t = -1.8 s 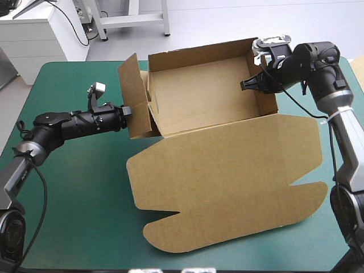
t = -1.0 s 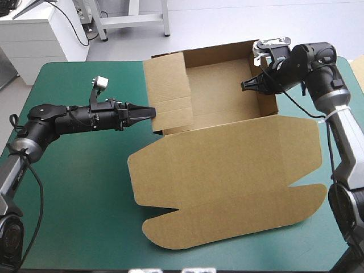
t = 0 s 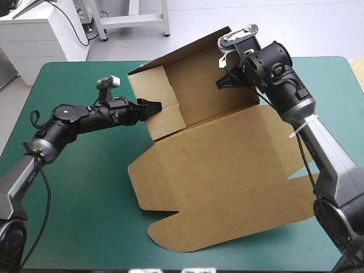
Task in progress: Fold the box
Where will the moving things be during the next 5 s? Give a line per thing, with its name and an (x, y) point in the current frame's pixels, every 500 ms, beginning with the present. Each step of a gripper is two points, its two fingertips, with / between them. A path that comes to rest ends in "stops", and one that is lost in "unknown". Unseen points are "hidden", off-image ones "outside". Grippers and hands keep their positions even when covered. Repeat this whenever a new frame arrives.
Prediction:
brown cardboard box: (221, 152) (219, 144) (210, 143) (196, 160) (194, 185) (194, 186) (198, 188) (198, 187) stops
left gripper: (161, 105)/(162, 109) (161, 93)/(158, 97) (155, 89)/(150, 91) (146, 105)/(140, 105) (148, 127)/(142, 127) (150, 130)/(141, 129) (151, 127)/(135, 125) (146, 110)/(130, 108) (138, 102)/(122, 100) (112, 153)/(96, 148) (100, 201)/(86, 193)
right gripper: (237, 76)/(242, 74) (239, 72)/(245, 71) (240, 78)/(245, 76) (237, 103)/(242, 103) (237, 131)/(242, 131) (236, 133)/(242, 132) (234, 130)/(245, 129) (232, 121)/(249, 119) (229, 115)/(252, 113) (227, 127)/(250, 124) (226, 134)/(247, 132)

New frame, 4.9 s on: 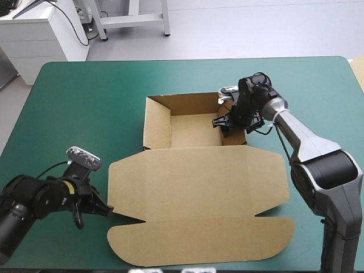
brown cardboard box: (198, 185) (190, 180) (196, 174) (198, 177) (198, 176) (198, 176) (198, 176) (199, 175) (238, 163) (305, 144) (320, 153)
left gripper: (102, 200)/(87, 192) (86, 202)/(83, 201) (86, 202)/(82, 201) (86, 202)/(82, 201) (86, 202)/(82, 201) (87, 201)/(83, 199) stops
right gripper: (225, 134)/(249, 132) (231, 133)/(239, 131) (232, 120)/(240, 118) (227, 120)/(248, 117) (224, 107)/(247, 104) (225, 119)/(249, 117) (229, 125)/(245, 124) (235, 123)/(242, 122) (281, 112)/(285, 112) (356, 96)/(360, 97) (363, 102)/(363, 104)

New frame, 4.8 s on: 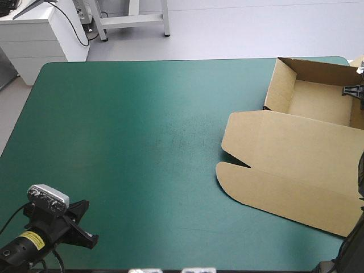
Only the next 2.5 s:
left gripper: (89, 202)/(85, 200) (89, 197)/(85, 196) (88, 189)/(84, 187) (82, 199)/(78, 197) (82, 204)/(78, 202) (83, 207)/(78, 205)
right gripper: (362, 109)/(363, 111) (363, 86)/(363, 89) (318, 134)/(326, 133) (305, 169)/(310, 168) (307, 191)/(313, 189) (307, 198)/(313, 196)

